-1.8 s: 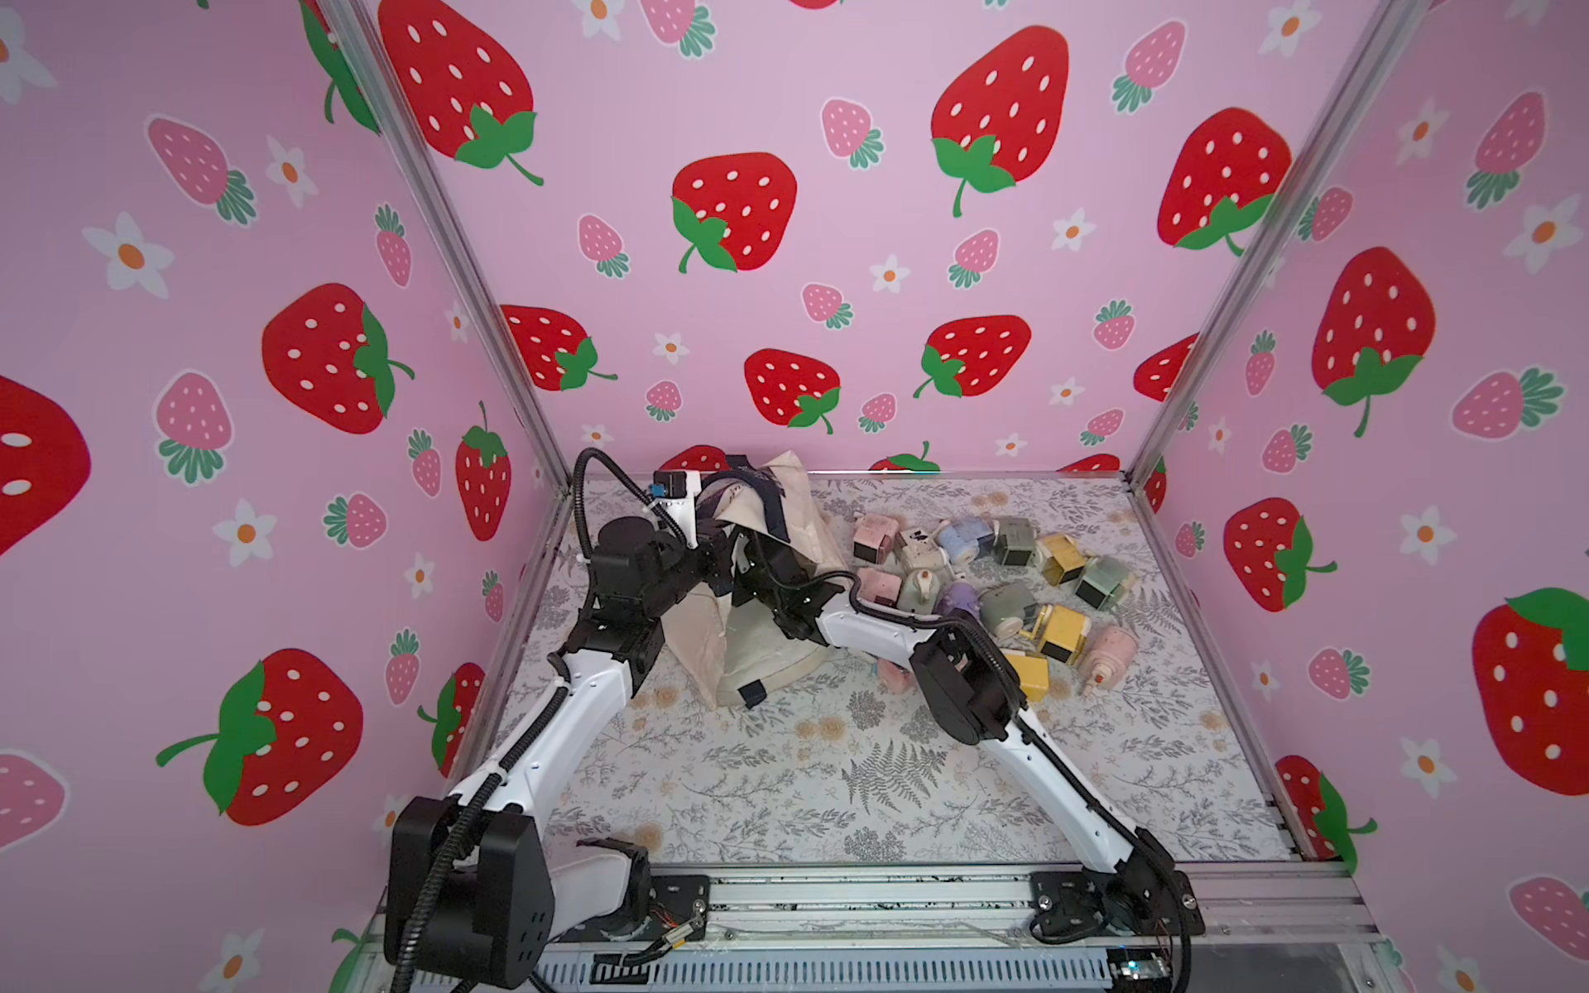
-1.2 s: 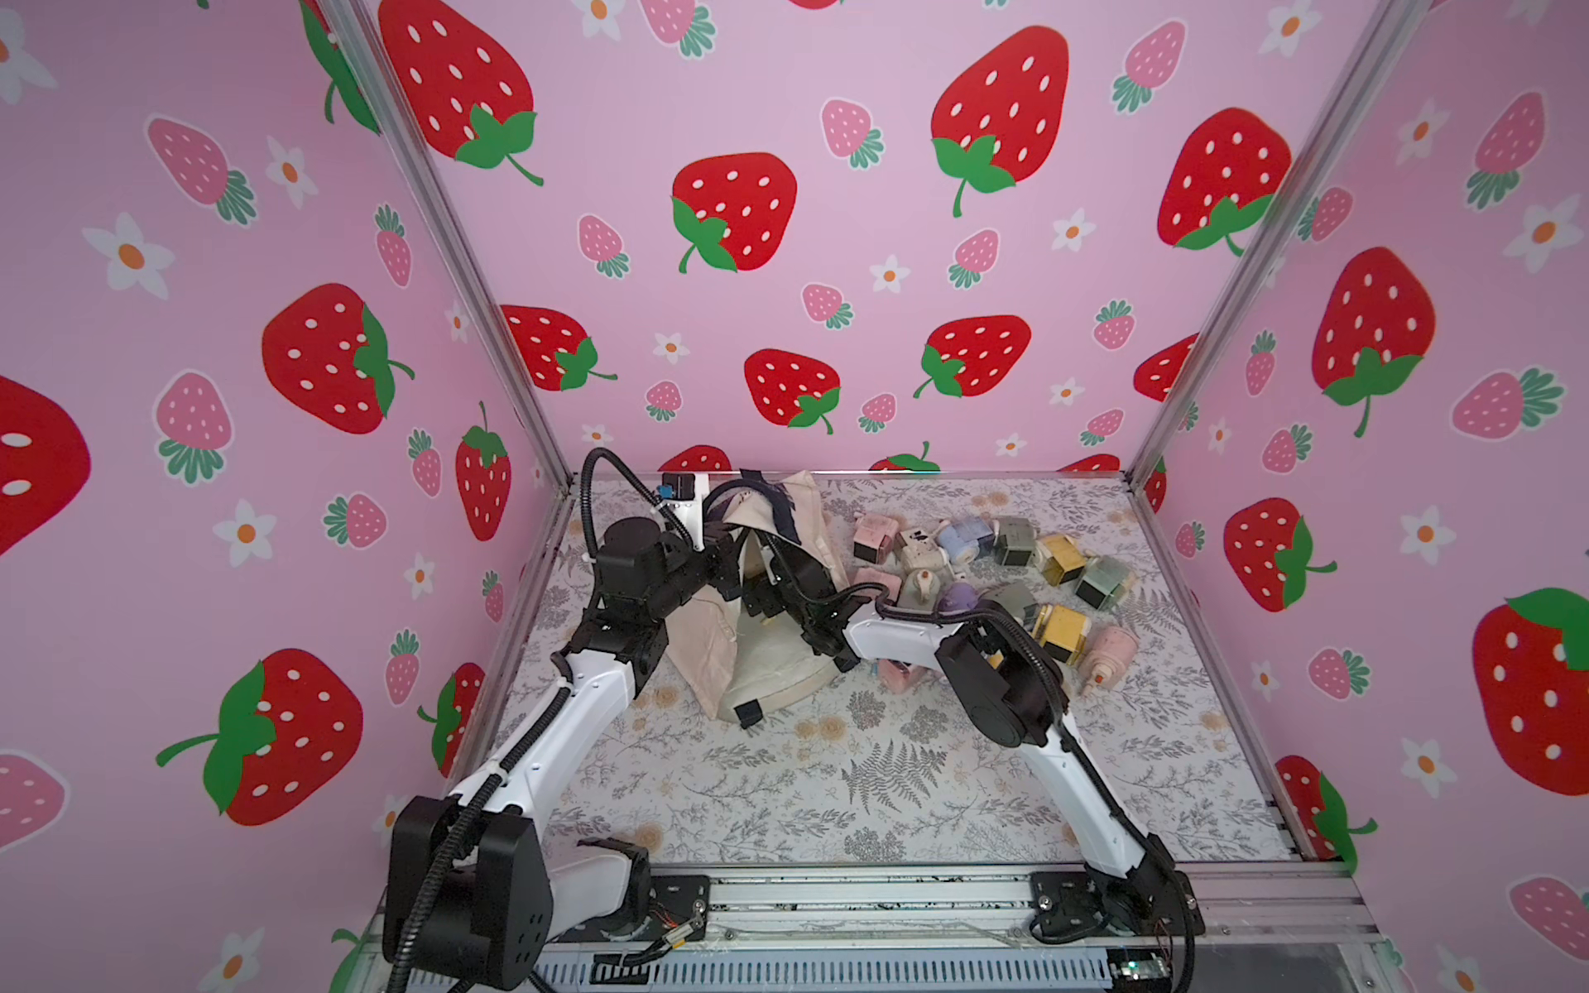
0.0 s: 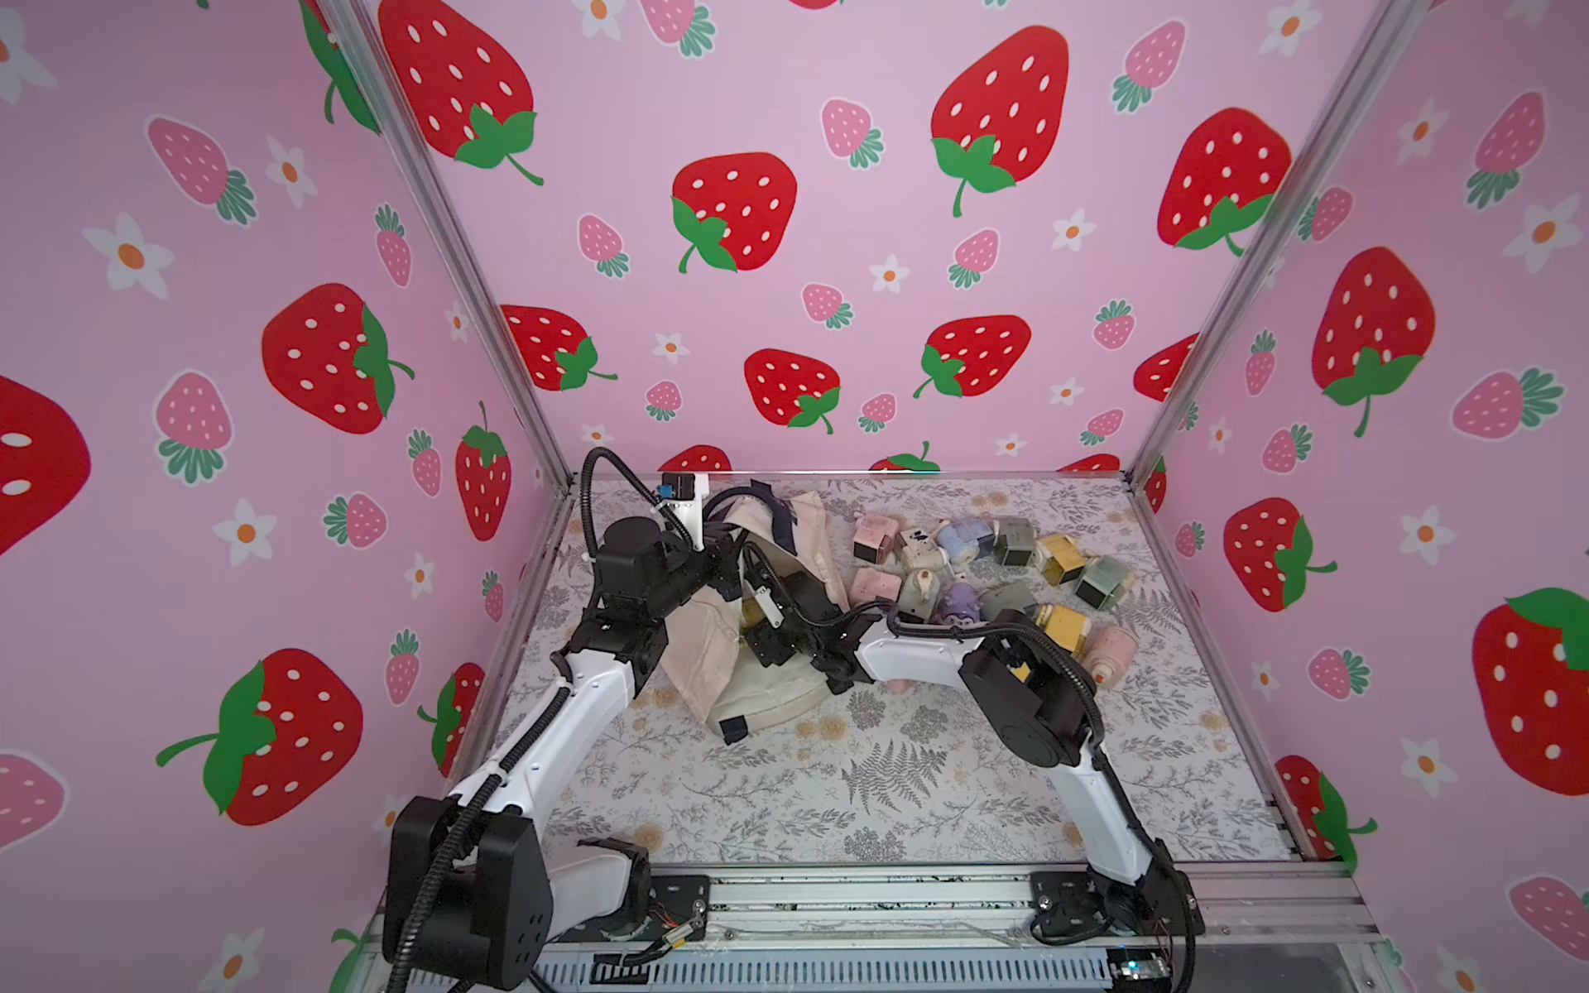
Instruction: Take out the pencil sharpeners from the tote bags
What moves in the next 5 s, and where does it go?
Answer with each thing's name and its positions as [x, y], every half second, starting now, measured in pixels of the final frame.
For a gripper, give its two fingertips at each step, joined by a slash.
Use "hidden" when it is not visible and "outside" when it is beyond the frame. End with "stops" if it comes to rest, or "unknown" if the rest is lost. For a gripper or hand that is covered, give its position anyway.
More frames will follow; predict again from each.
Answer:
yellow pencil sharpener: [755, 613] [760, 630] [768, 648] [790, 685] [873, 713] [890, 722] [899, 727] hidden [901, 730] stops
robot's right gripper: [743, 633]/[779, 607] [757, 641]/[784, 620] [763, 654]/[788, 631] [789, 696]/[809, 664] [872, 728]/[898, 702] [891, 736]/[924, 710] [871, 724]/[914, 690] [765, 709]/[800, 670] [730, 664]/[761, 631] [699, 642]/[727, 610] [714, 613]/[755, 593]

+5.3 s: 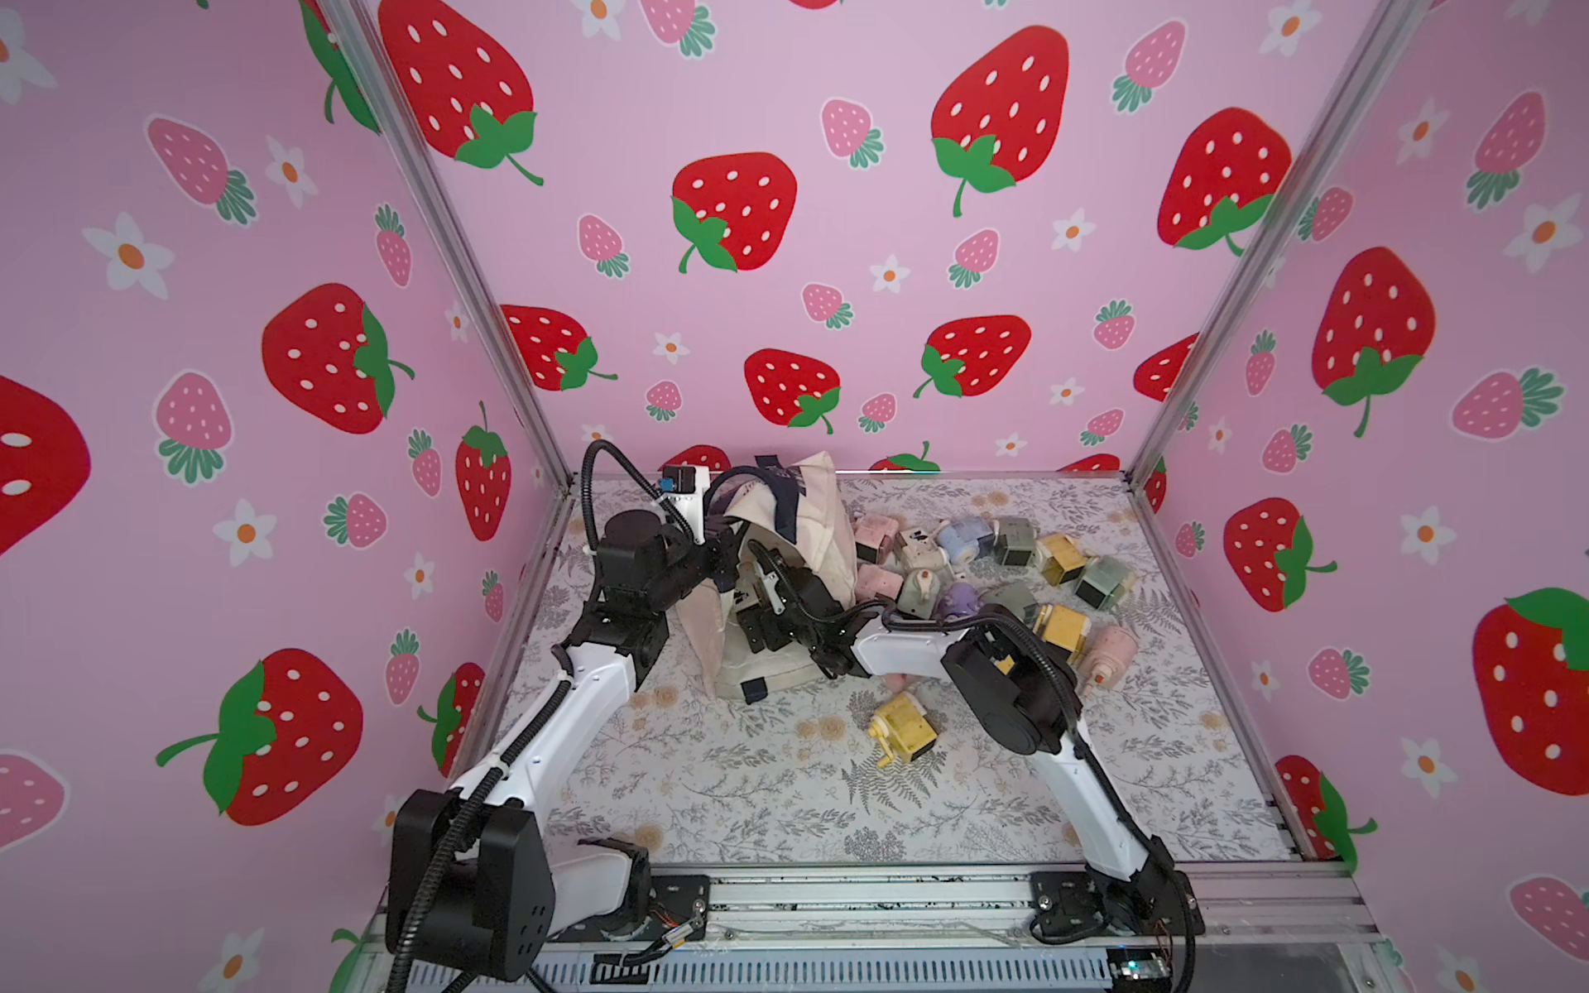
white panda pencil sharpener: hidden hidden hidden [750, 608] [767, 623] [787, 655] [875, 677] [961, 701] [979, 723] [974, 732] hidden
robot's right gripper: [742, 613]/[787, 594] [731, 633]/[769, 604] [716, 616]/[757, 592] [735, 621]/[766, 602] [755, 640]/[780, 622] [768, 672]/[792, 648] [867, 701]/[896, 677] [966, 723]/[1002, 717] [968, 741]/[1015, 738] [952, 726]/[1004, 720] [833, 702]/[878, 684]

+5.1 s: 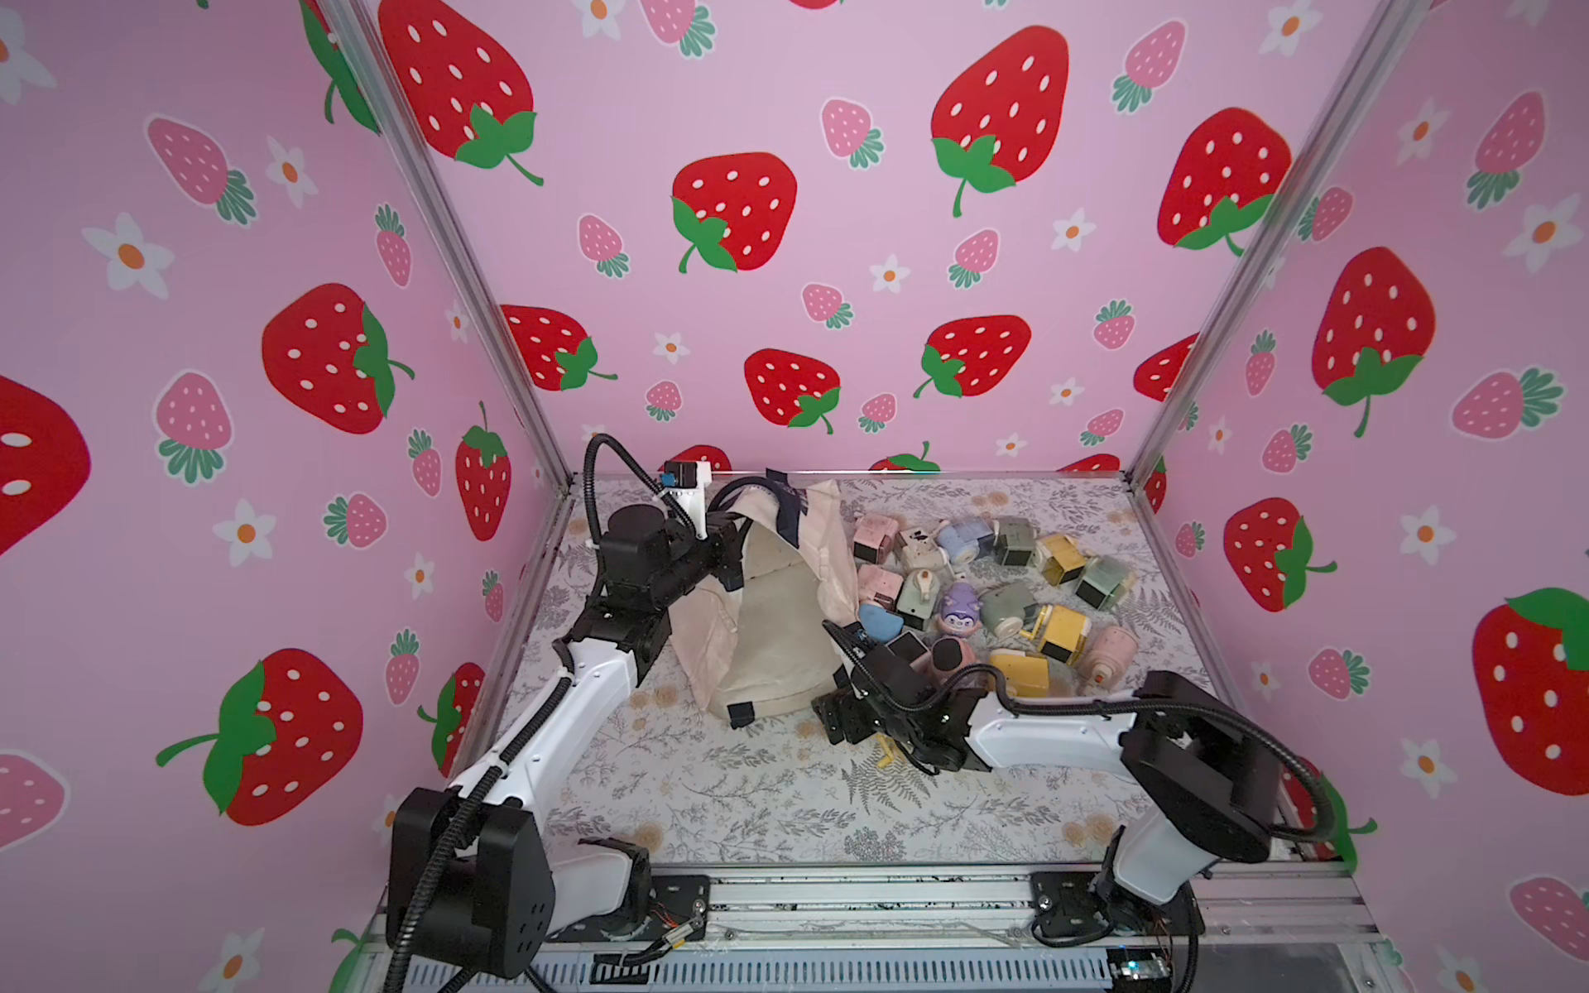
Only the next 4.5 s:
cream tote bag: [762, 603] [756, 597] [753, 588] [784, 550] [802, 546] [792, 541] [765, 529] [702, 529] stops
robot's left gripper: [750, 513]/[750, 513] [747, 515]/[747, 515] [742, 514]/[742, 514] [729, 484]/[729, 484] [734, 509]/[739, 507] [693, 522]/[725, 509] [616, 558]/[659, 542] [595, 673]/[638, 655] [625, 660]/[669, 649] [639, 622]/[682, 618]
robot's right gripper: [817, 699]/[862, 682] [793, 676]/[837, 671] [804, 643]/[805, 643] [824, 537]/[825, 537] [836, 502]/[836, 503] [826, 489]/[844, 501] [903, 511]/[936, 512] [1036, 622]/[1095, 629] [1085, 622]/[1148, 641] [1053, 603]/[1115, 611]

